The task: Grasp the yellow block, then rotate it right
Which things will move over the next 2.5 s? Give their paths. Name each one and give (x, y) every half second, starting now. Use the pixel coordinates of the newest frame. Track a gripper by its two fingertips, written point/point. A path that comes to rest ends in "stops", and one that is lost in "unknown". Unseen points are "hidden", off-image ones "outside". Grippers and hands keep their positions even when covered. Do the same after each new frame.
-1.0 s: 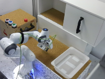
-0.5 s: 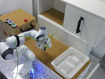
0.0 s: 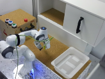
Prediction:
yellow block: (45, 48) hidden (47, 49) (46, 48) (47, 49) (47, 50)
gripper: (46, 47)/(45, 45) (46, 47)/(46, 46) (46, 49)/(47, 47) (45, 48)/(47, 47) (46, 49)/(48, 48) (47, 50)/(49, 48)

